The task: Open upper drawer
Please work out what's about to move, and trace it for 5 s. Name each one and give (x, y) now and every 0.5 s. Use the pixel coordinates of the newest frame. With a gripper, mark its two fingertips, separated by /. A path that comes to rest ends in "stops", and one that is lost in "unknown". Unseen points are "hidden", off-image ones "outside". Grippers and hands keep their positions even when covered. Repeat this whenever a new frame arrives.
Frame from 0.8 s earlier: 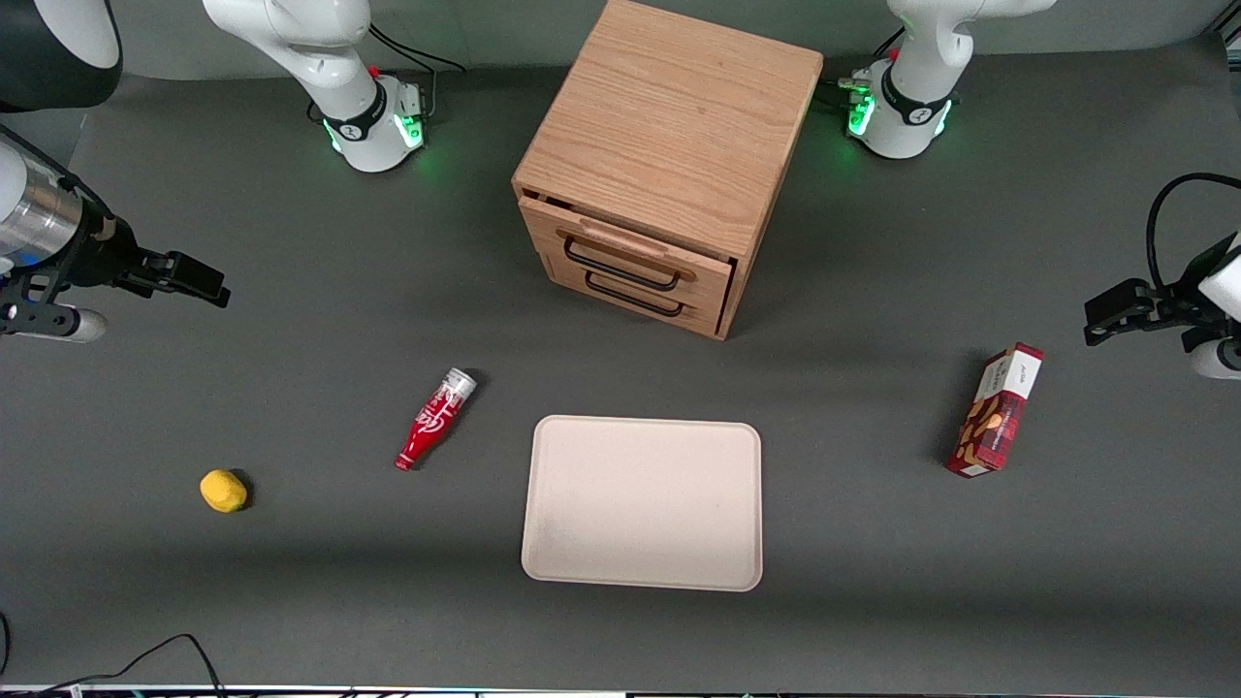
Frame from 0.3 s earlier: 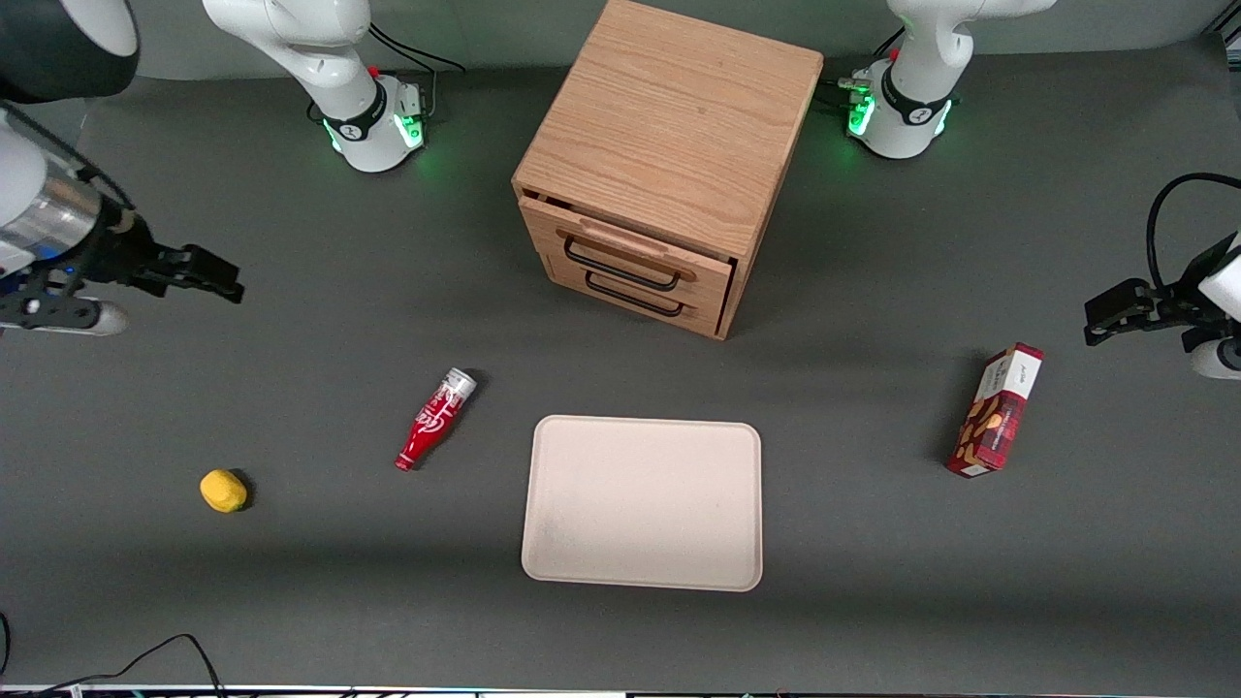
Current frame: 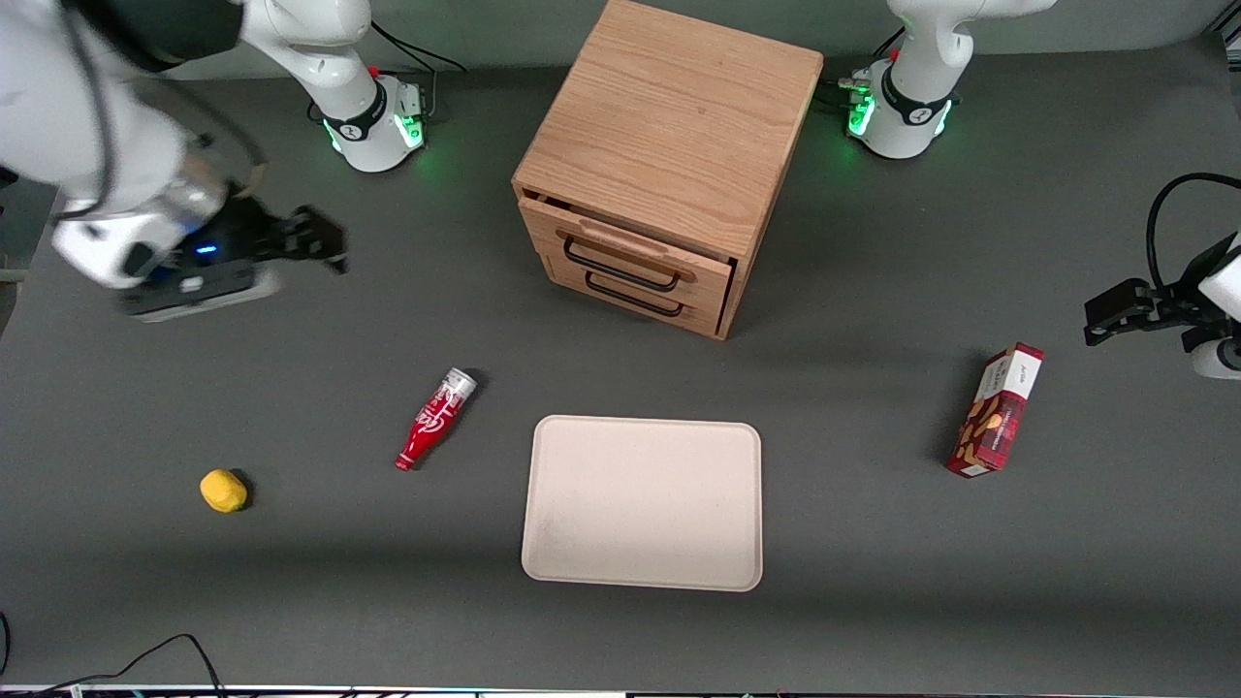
wooden upper drawer with black handle: (654, 190) (654, 190) (654, 190) (654, 190) (649, 200) (641, 220) (632, 239) (622, 264) (610, 291) (599, 318) (598, 319)
gripper: (271, 285)/(343, 267) (494, 289)/(539, 233) (574, 317)/(607, 259) (590, 322)/(620, 266) (592, 331)/(620, 277) (579, 349)/(607, 295) (565, 371)/(596, 317) (544, 402)/(576, 348) (528, 428)/(562, 374) (514, 456)/(552, 403) (511, 462)/(550, 410)

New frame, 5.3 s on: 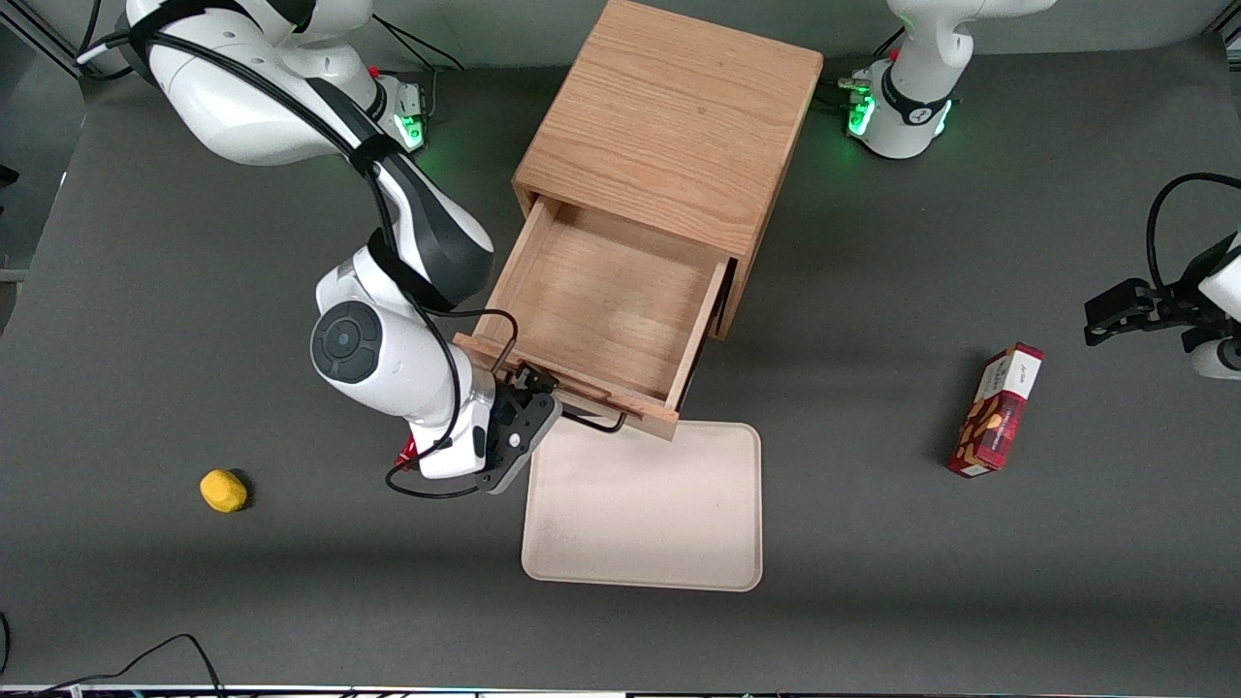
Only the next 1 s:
gripper: (514, 460)/(553, 408) (515, 452)/(555, 398) (384, 447)/(440, 393)

